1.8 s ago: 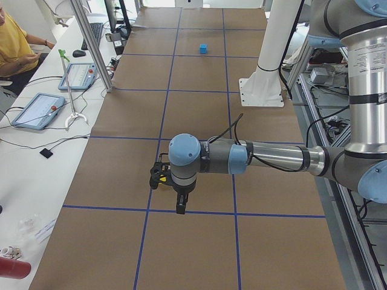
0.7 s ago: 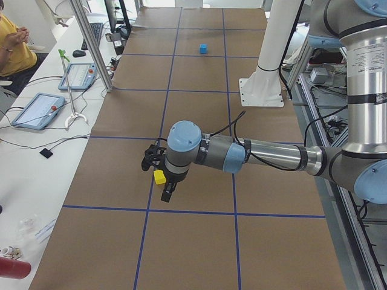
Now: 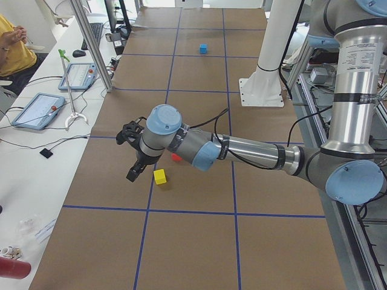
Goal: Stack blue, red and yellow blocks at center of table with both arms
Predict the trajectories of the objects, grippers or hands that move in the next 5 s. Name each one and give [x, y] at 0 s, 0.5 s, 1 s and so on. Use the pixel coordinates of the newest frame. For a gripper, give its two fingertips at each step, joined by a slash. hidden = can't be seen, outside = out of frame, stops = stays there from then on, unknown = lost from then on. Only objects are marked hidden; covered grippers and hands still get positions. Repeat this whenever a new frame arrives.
blue block: [203, 49] [203, 49] [203, 49] [203, 49] [203, 49] [202, 50] [196, 59] [189, 69] [188, 76] [188, 82] [189, 89]
robot's left gripper: [130, 177]/[145, 160] [127, 177]/[142, 160] [127, 177]/[143, 160] [130, 179]/[145, 162] [131, 179]/[146, 163] [130, 179]/[146, 163] [130, 180]/[145, 163] [130, 181]/[145, 164] [132, 185]/[147, 168] stops
robot's right gripper: [183, 4]/[181, 0] [184, 23]/[185, 18] [193, 43]/[195, 36] [200, 47]/[201, 41] [201, 53]/[202, 46] [202, 52]/[202, 49] [196, 58]/[196, 55] [187, 72]/[187, 67] [184, 87]/[184, 82] [186, 91]/[186, 86] [187, 92]/[187, 84]

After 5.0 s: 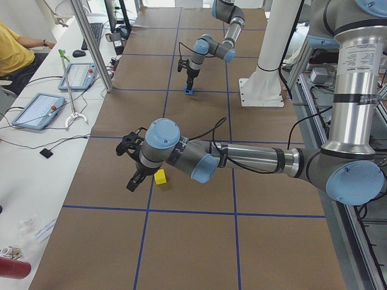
red block: hidden hidden [177, 154] [177, 154] [177, 154] [177, 154] [176, 153] [174, 143] [174, 119] [175, 90] [182, 79]
robot's left gripper: [133, 187]/[148, 169] [133, 186]/[148, 169] [143, 168]/[153, 150] [162, 155]/[166, 139] [177, 155]/[181, 141] [178, 158]/[182, 146] [177, 158]/[180, 149] [175, 152]/[178, 145] [167, 115]/[170, 109] [176, 90]/[178, 85] [185, 82]/[186, 77]
robot's right gripper: [187, 92]/[187, 84] [173, 78]/[175, 70] [156, 43]/[158, 36] [161, 10]/[159, 4] [171, 2]/outside [171, 2]/outside [171, 2]/outside [171, 2]/outside [173, 3]/outside [175, 4]/outside [177, 4]/outside

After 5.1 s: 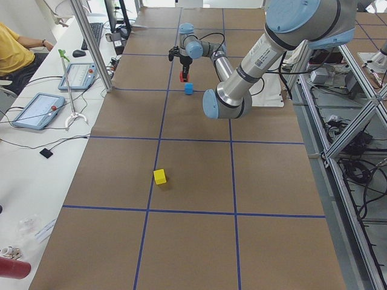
robot's left gripper: [186, 83]/[187, 78] [187, 85]/[189, 80] [188, 86]/[189, 81] [188, 86]/[189, 81] [187, 86]/[189, 80] [182, 85]/[185, 76] [166, 103]/[173, 94] [156, 138]/[163, 126] [158, 151]/[160, 137] [159, 180]/[159, 164] [159, 185]/[160, 169]

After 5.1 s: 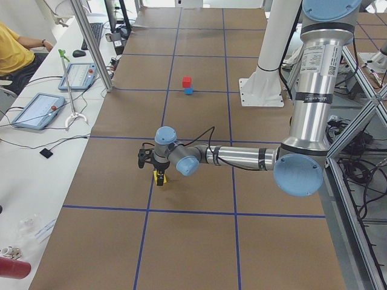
yellow block: [160, 176] [160, 177] [160, 178] [158, 166] [154, 149] [151, 119] [164, 102] [178, 84] [185, 75] stops
robot's left gripper: [159, 185]/[159, 169] [159, 187]/[159, 172] [159, 186]/[159, 172] [161, 180]/[161, 171] [153, 155]/[154, 147] [152, 112]/[154, 105] [172, 79]/[173, 73] [183, 77]/[184, 71] [185, 80]/[186, 74] stops

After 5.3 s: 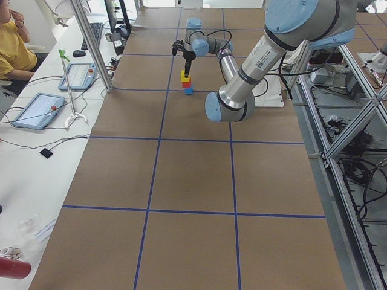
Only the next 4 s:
robot's left gripper: [186, 78]/[188, 69] [175, 79]/[180, 69] [146, 120]/[157, 109] [148, 180]/[160, 162] [160, 214]/[167, 192] [169, 218]/[171, 195] [169, 220]/[170, 197] stops
robot's right gripper: [179, 6]/[179, 1] [180, 6]/[180, 1] [181, 6]/[181, 1] [181, 6]/[181, 1] [182, 7]/[182, 2] [182, 7]/[182, 2] [182, 6]/[181, 1] [183, 4]/outside [187, 4]/outside

